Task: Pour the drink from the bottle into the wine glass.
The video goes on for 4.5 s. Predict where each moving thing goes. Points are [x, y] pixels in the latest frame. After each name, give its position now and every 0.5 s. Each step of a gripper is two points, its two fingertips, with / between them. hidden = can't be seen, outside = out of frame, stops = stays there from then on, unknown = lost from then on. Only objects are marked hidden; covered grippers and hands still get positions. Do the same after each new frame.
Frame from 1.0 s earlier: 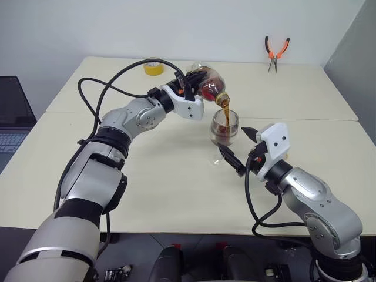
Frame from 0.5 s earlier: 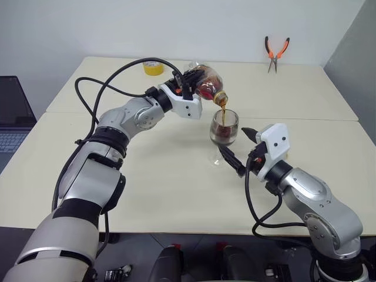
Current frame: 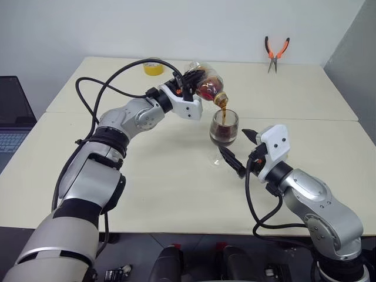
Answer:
clear plastic drink bottle: [206, 83] [206, 83] [201, 90] [183, 96] [149, 114] [134, 113] stops
left gripper: [204, 72]/[199, 90] [204, 73]/[199, 90] [196, 82]/[198, 98] [174, 91]/[187, 102] [139, 115]/[156, 117] [124, 115]/[142, 116] [118, 116]/[142, 117] [111, 119]/[145, 118] [110, 132]/[145, 131] [110, 146]/[146, 146]
right gripper: [219, 146]/[241, 130] [219, 146]/[241, 130] [218, 144]/[242, 124] [213, 145]/[237, 124] [209, 153]/[232, 131] [207, 156]/[229, 133] [207, 158]/[229, 135] [209, 161]/[230, 138] [224, 163]/[245, 146] [244, 164]/[267, 155]

